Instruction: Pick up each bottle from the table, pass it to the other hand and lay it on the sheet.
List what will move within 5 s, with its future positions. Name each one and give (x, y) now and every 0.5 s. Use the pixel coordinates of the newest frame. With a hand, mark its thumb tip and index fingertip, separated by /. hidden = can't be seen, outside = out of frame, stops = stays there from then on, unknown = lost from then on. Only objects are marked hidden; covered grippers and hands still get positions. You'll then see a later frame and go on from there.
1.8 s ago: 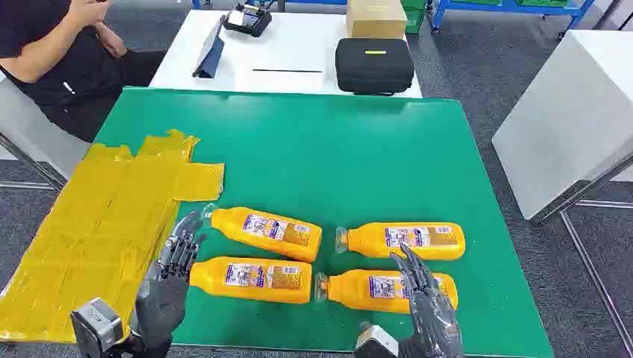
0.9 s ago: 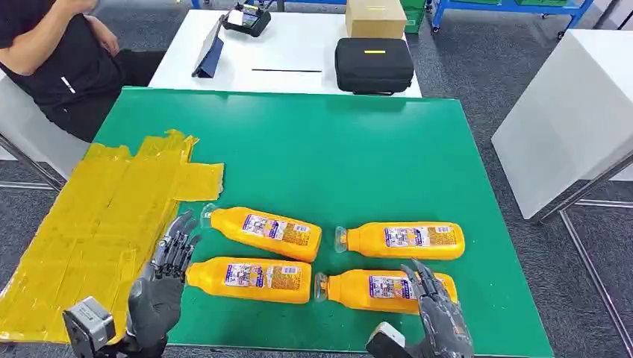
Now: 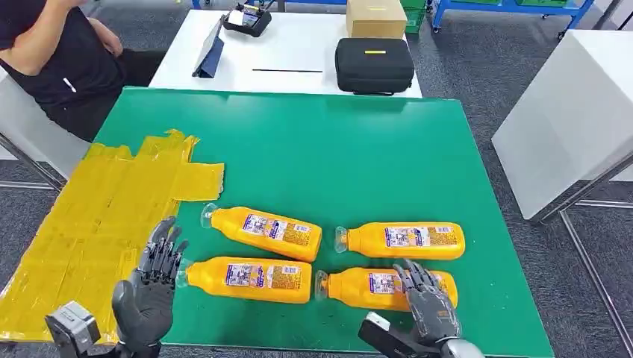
orange bottle: (390, 289) (387, 294) (386, 304) (440, 267) (375, 229) (278, 207) (215, 210) (205, 219) (194, 227) (182, 231) (139, 227)
left robot hand: (123, 284)/(165, 220) (119, 275)/(162, 215) (108, 274)/(153, 214) (90, 280)/(135, 221) (147, 272)/(162, 209) (208, 253)/(192, 187) (227, 235)/(202, 173) (223, 233)/(200, 186) (218, 232)/(199, 199) (209, 229)/(196, 203) (177, 220)/(148, 192)
right robot hand: (386, 318)/(396, 265) (387, 317)/(388, 272) (390, 326)/(389, 286) (430, 297)/(458, 256) (365, 264)/(400, 221) (281, 247)/(304, 197) (238, 251)/(240, 193) (233, 257)/(227, 200) (228, 263)/(215, 206) (237, 260)/(254, 199) (279, 238)/(298, 189)

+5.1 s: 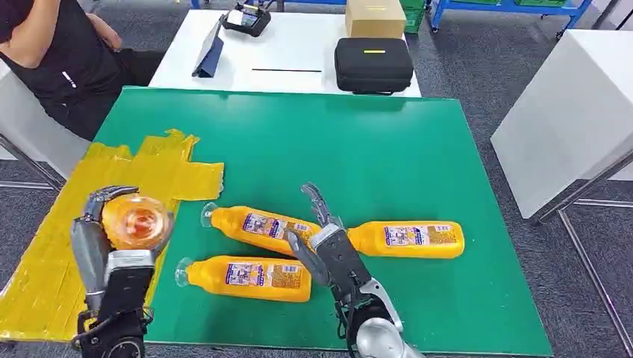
orange bottle: (129, 225) (133, 214) (156, 203) (172, 168) (182, 141) (184, 133) (186, 126) (188, 115) (190, 92) (180, 63) (177, 64)
orange bottle: (247, 279) (247, 279) (247, 279) (247, 279) (246, 278) (243, 276) (240, 275) (249, 261) (277, 226) (287, 200) (247, 212)
left robot hand: (170, 218)/(136, 189) (166, 229)/(154, 186) (160, 236)/(130, 187) (138, 218)/(116, 184) (123, 205)/(113, 181) (124, 207)/(122, 177) (124, 209)/(131, 173) (121, 211)/(128, 177) (114, 219)/(111, 193) (150, 242)/(168, 200) (180, 250)/(179, 210)
right robot hand: (289, 233)/(306, 187) (308, 257)/(289, 205) (280, 309)/(281, 234) (273, 308)/(278, 235) (270, 299)/(274, 234) (265, 297)/(268, 242) (261, 295)/(262, 249) (265, 290)/(271, 246) (286, 277)/(306, 228) (292, 265)/(322, 211) (275, 269)/(285, 209)
human hand on the left: outside outside outside outside outside outside (181, 33)/(192, 41) (174, 44)/(185, 56) (173, 66)/(186, 86) (172, 76)/(190, 95) (171, 50)/(185, 59)

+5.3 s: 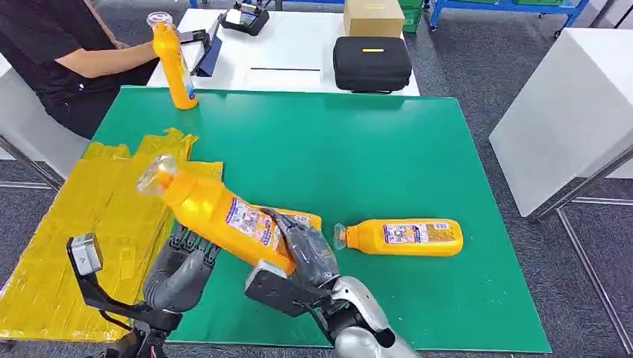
orange bottle: (224, 219) (189, 253) (183, 260) (152, 261) (106, 256) (118, 254) (152, 233) (164, 214) (163, 216) (151, 196) (125, 141)
left robot hand: (198, 255)/(186, 216) (199, 255)/(201, 203) (197, 258)/(198, 221) (174, 264)/(168, 228) (140, 270)/(126, 222) (143, 281)/(122, 223) (146, 283)/(126, 222) (127, 261)/(117, 210) (109, 230)/(117, 191) (108, 218)/(126, 177) (106, 208)/(125, 167)
right robot hand: (265, 272)/(263, 209) (242, 295)/(228, 233) (237, 302)/(224, 237) (248, 301)/(243, 239) (269, 291)/(274, 239) (279, 287)/(286, 240) (288, 276)/(298, 227) (301, 247)/(318, 196) (294, 222)/(311, 173) (275, 229)/(285, 185) (280, 238)/(288, 196)
human hand on the left: (170, 35)/(182, 38) (175, 30)/(188, 35) (175, 30)/(188, 35) (175, 30)/(188, 35) (175, 30)/(188, 35) (175, 30)/(187, 35) (173, 30)/(183, 34) (143, 36)/(155, 42) (114, 89)/(120, 102) (125, 152)/(119, 176) (112, 136)/(115, 169)

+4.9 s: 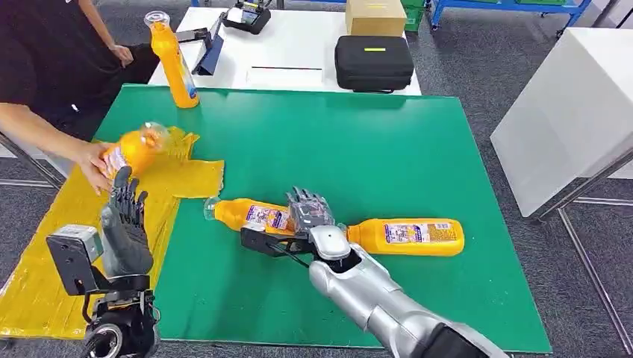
orange bottle: (129, 154) (112, 86) (133, 75) stops
orange bottle: (266, 222) (261, 226) (247, 239) (247, 221) (254, 186) (240, 195) (185, 233) (166, 248) (156, 253) (117, 249) (101, 254)
left robot hand: (107, 210)/(126, 168) (103, 204)/(125, 161) (102, 203)/(125, 160) (112, 205)/(117, 171) (125, 212)/(102, 189) (184, 221)/(156, 194) (195, 230)/(164, 190) (181, 236)/(154, 202) (173, 239)/(151, 213) (152, 235)/(95, 221) (141, 256)/(96, 226)
right robot hand: (280, 235)/(289, 193) (279, 249)/(286, 211) (273, 259)/(277, 220) (273, 253)/(282, 212) (276, 240)/(292, 194) (260, 249)/(279, 197) (229, 277)/(233, 221) (218, 291)/(216, 230) (217, 299)/(216, 238) (239, 290)/(247, 231) (280, 258)/(292, 205)
human hand on the left: (111, 145)/(111, 180) (115, 101)/(133, 127) (139, 57)/(152, 71) (155, 31)/(165, 39) (172, 26)/(183, 34) stops

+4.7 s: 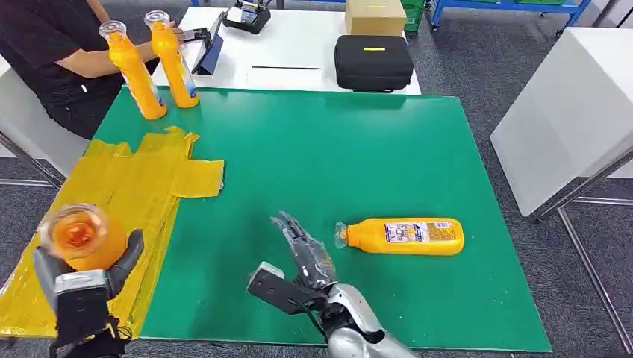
orange bottle: (87, 245) (111, 260) (144, 225) (143, 227) (143, 229) (125, 181) (103, 120) (95, 79) (106, 69) stops
left robot hand: (137, 232)/(49, 227) (143, 272)/(127, 225) (158, 279)/(133, 217) (126, 271)/(120, 223) (94, 263)/(107, 230) (85, 262)/(103, 232) (81, 263)/(101, 234) (77, 263)/(100, 233) (75, 262)/(99, 231) (75, 259)/(98, 228) (96, 242)/(104, 213)
right robot hand: (259, 275)/(273, 219) (294, 246)/(305, 196) (309, 244)/(318, 194) (374, 261)/(393, 211) (440, 278)/(467, 229) (440, 280)/(467, 229) (425, 277)/(450, 226) (413, 273)/(436, 222) (407, 267)/(430, 216) (404, 258)/(421, 212) (407, 252)/(410, 216)
human hand on the left: (172, 26)/(184, 34) (172, 26)/(182, 34) (172, 26)/(182, 34) (148, 89)/(150, 98) (124, 152)/(117, 163) (110, 143)/(111, 160) (100, 117)/(111, 140) (92, 90)/(106, 113) (102, 59)/(110, 73) (156, 28)/(168, 34) (172, 31)/(185, 36)

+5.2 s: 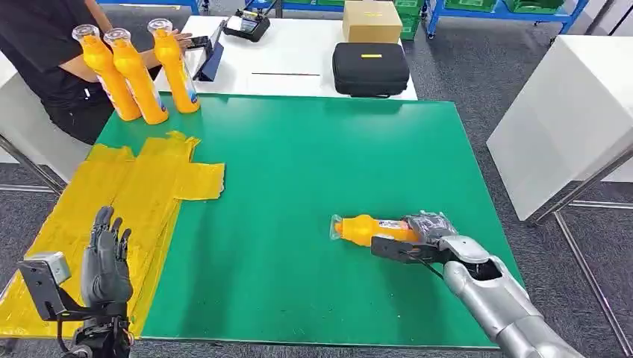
orange bottle: (392, 232) (332, 243) (282, 235) (230, 222) (216, 220) (207, 212) (187, 214) (182, 219) (179, 230) (131, 240) (84, 244)
left robot hand: (105, 235)/(106, 208) (151, 248)/(154, 208) (200, 255)/(182, 204) (220, 245)/(181, 201) (224, 240)/(179, 198) (221, 231)/(189, 172) (209, 225)/(178, 166) (207, 229)/(182, 180) (207, 239)/(185, 197) (169, 243)/(133, 203) (133, 240)/(78, 206)
right robot hand: (408, 249)/(405, 218) (331, 282)/(350, 239) (278, 276)/(296, 237) (234, 267)/(251, 222) (222, 266)/(241, 218) (218, 262)/(236, 211) (208, 260)/(216, 210) (204, 264)/(209, 214) (199, 281)/(208, 217) (250, 269)/(253, 212) (306, 242)/(291, 194)

